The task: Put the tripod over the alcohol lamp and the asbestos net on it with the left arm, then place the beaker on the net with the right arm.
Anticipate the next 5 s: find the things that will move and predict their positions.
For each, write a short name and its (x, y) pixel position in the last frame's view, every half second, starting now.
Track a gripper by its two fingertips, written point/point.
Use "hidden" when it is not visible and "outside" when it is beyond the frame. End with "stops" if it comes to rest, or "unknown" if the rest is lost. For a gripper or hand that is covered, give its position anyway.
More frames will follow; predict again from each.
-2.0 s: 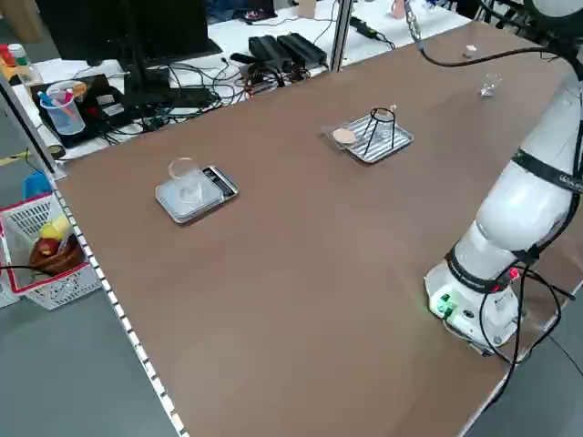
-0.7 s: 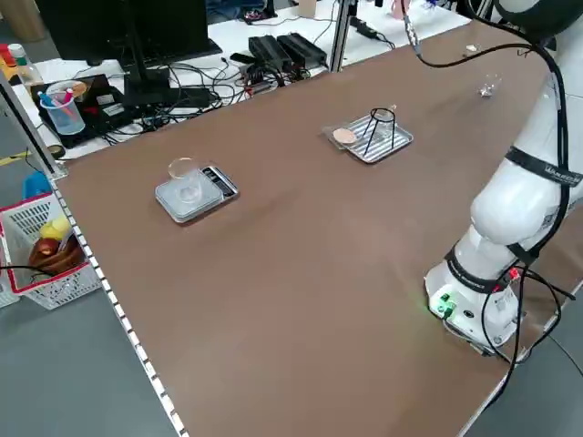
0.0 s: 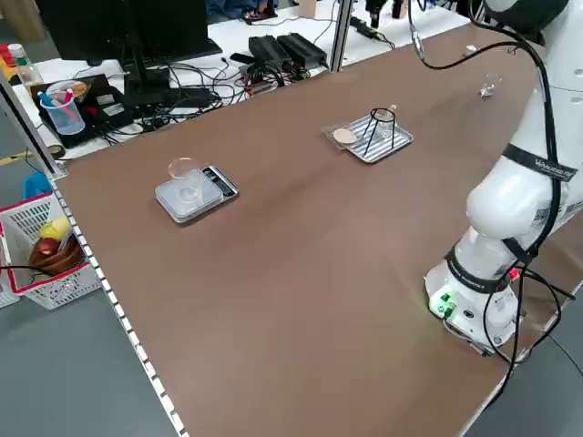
black two-finger gripper: (374, 27)/(396, 18) (382, 59)/(399, 51) (390, 91)/(402, 83) (389, 98)/(401, 92) (388, 106)/(400, 100) (387, 111)/(398, 107) (386, 115)/(396, 111) (385, 117)/(394, 114) (385, 118)/(393, 115) (386, 118)/(393, 116) (390, 110)/(396, 108)

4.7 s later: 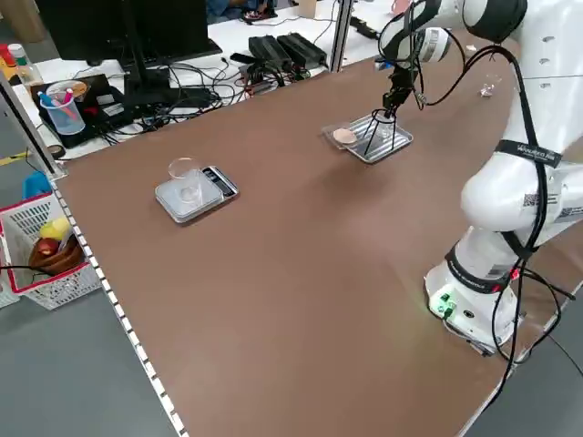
glass alcohol lamp: (385, 123) (390, 111) (400, 101) (429, 98) (440, 101) (441, 108) stops
black two-finger gripper: (386, 117)/(393, 116) (392, 105)/(398, 102) (402, 94)/(408, 91) (430, 92)/(436, 89) (441, 95)/(448, 92) (442, 103)/(449, 99) (438, 102)/(444, 98) (425, 90)/(432, 85) (411, 83)/(417, 79) (388, 99)/(393, 95) (384, 115)/(389, 111)

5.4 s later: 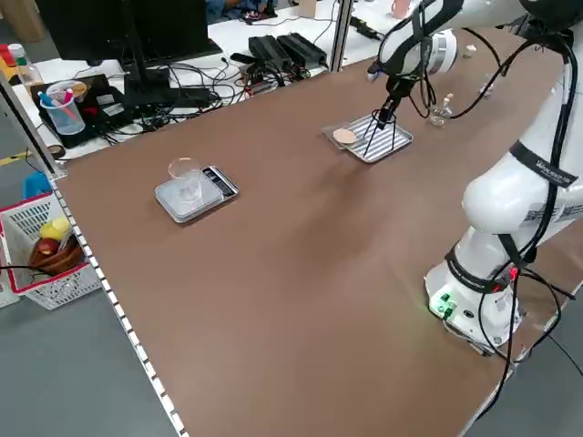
black wire tripod: (380, 129) (380, 130) (382, 130) (386, 124) (398, 94) (416, 88) (435, 88) (451, 88) (450, 91) (449, 96) (448, 101)
black two-finger gripper: (380, 128)/(385, 124) (381, 129)/(385, 125) (381, 129)/(385, 126) (384, 123)/(388, 120) (397, 93)/(400, 90) (416, 86)/(419, 83) (436, 85)/(440, 81) (453, 85)/(457, 81) (453, 89)/(457, 85) (452, 93)/(457, 89) (452, 97)/(456, 93)

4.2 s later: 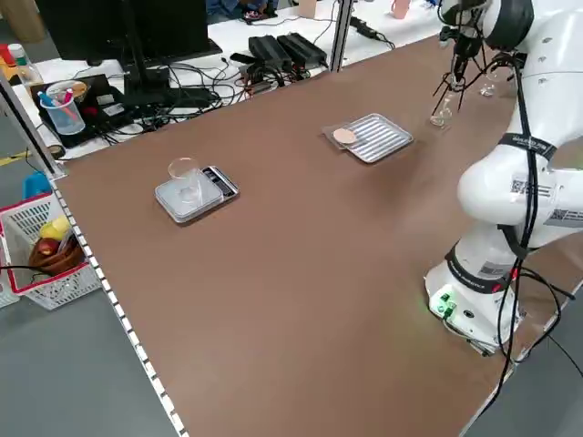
black wire tripod: (450, 93) (449, 98) (447, 103) stops
black two-finger gripper: (453, 90)/(457, 86) (452, 94)/(457, 91) (451, 99)/(456, 95) (451, 102)/(455, 98) (451, 103)/(455, 98) (450, 104)/(455, 98) (450, 101)/(453, 94) (450, 93)/(449, 86) (451, 85)/(445, 79) (424, 86)/(421, 79) (380, 92)/(383, 84)

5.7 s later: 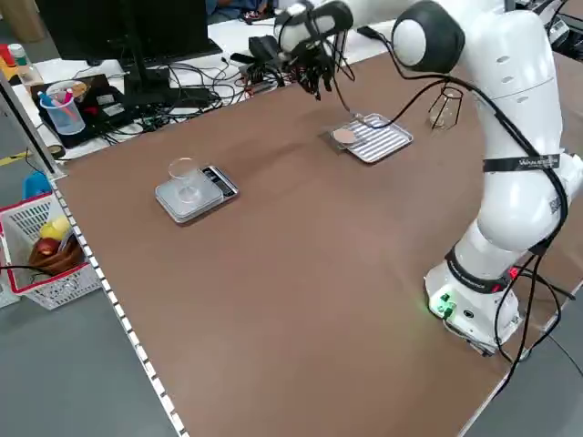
asbestos net with pale round centre: (344, 136) (344, 136) (344, 136) (344, 136) (345, 136) (345, 136) (345, 131) (342, 110) (340, 89) hidden hidden
black two-finger gripper: (318, 100)/(330, 91) (314, 119)/(325, 109) (315, 132)/(325, 121) (321, 134)/(330, 123) (324, 134)/(330, 125) (326, 133)/(329, 127) (327, 130)/(329, 127) (329, 117)/(331, 113) (331, 103)/(333, 100) (351, 91)/(353, 89) (383, 81)/(385, 78)

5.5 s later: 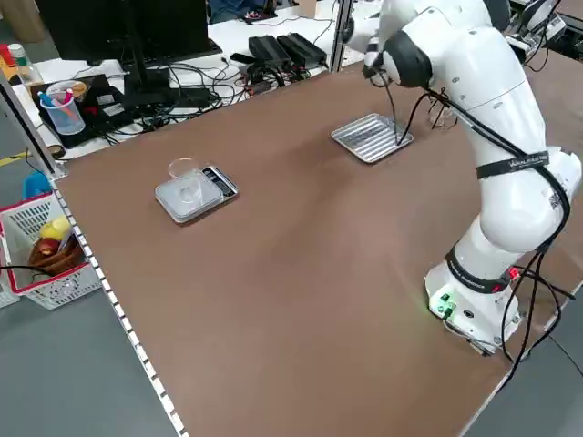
black two-finger gripper: (414, 71)/(417, 68) (425, 78)/(427, 75) (433, 85)/(436, 82) (434, 89)/(437, 86) (434, 91)/(438, 86) (433, 93)/(438, 85) (429, 95)/(438, 83) (423, 98)/(438, 80) (397, 97)/(419, 80) (367, 95)/(396, 82) (343, 94)/(377, 83)

